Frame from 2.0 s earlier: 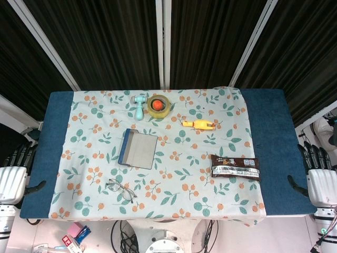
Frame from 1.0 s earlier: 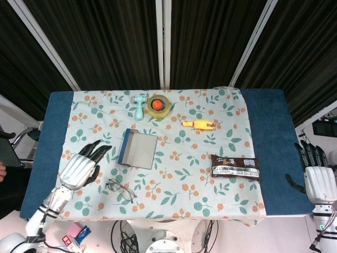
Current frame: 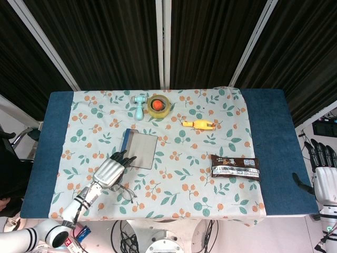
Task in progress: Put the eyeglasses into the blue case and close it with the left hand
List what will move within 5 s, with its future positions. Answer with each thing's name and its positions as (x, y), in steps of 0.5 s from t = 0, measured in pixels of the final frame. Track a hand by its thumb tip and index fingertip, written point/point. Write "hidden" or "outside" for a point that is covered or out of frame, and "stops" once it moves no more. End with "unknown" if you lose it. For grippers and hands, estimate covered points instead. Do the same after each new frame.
blue glasses case: (137, 149) (123, 154) (117, 153) stops
thin-framed eyeglasses: (121, 190) (121, 190) (121, 190) (121, 190) (121, 190) (121, 190) (121, 190) (120, 189) (118, 184) (108, 158) (113, 154)
left robot hand: (124, 168)/(136, 157) (104, 162)/(112, 151) (100, 149)/(105, 139) (101, 162)/(108, 141) (105, 191)/(116, 172) (121, 196)/(132, 181) (121, 192)/(127, 182) (120, 190)/(124, 182) (118, 184)/(123, 177) (107, 158)/(109, 149) (111, 154)/(113, 144)
right robot hand: (293, 173)/(305, 142) (292, 172)/(303, 141) (293, 172)/(303, 142) (295, 172)/(307, 141) (293, 171)/(304, 140) (294, 171)/(306, 140) (295, 172)/(307, 141) (296, 172)/(308, 141) (297, 173)/(309, 142) (297, 173)/(309, 142) (302, 173)/(315, 142)

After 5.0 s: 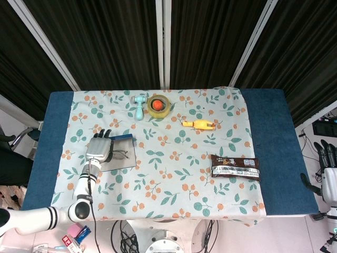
blue glasses case: (116, 152) (116, 152) (116, 152) (116, 152) (116, 152) (116, 152) (115, 150) (113, 148) (115, 151) (112, 166) (113, 166)
thin-framed eyeglasses: (113, 154) (113, 150) (116, 144) (116, 144) (116, 144) (116, 144) (115, 143) (114, 145) (116, 150) (113, 165) (113, 165)
left robot hand: (111, 154)/(113, 144) (112, 150)/(113, 141) (113, 145)/(113, 137) (112, 167)/(115, 145) (115, 176)/(119, 151) (116, 172)/(119, 153) (116, 166)/(117, 153) (111, 160)/(113, 153) (111, 159)/(111, 153) (104, 172)/(105, 166) (107, 168)/(107, 162)
right robot hand: (302, 173)/(315, 142) (303, 174)/(316, 143) (302, 174)/(314, 143) (300, 173)/(312, 142) (301, 174)/(313, 143) (300, 174)/(312, 143) (299, 174)/(309, 144) (299, 174)/(309, 144) (300, 174)/(310, 144) (298, 176)/(308, 145) (297, 175)/(306, 144)

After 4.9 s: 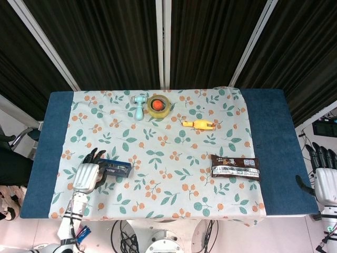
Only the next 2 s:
blue glasses case: (113, 168) (115, 158) (116, 154) stops
thin-framed eyeglasses: (113, 167) (115, 158) hidden hidden hidden
left robot hand: (106, 171)/(106, 164) (111, 159)/(111, 151) (115, 153)/(116, 133) (116, 152)/(116, 128) (87, 175)/(78, 145)

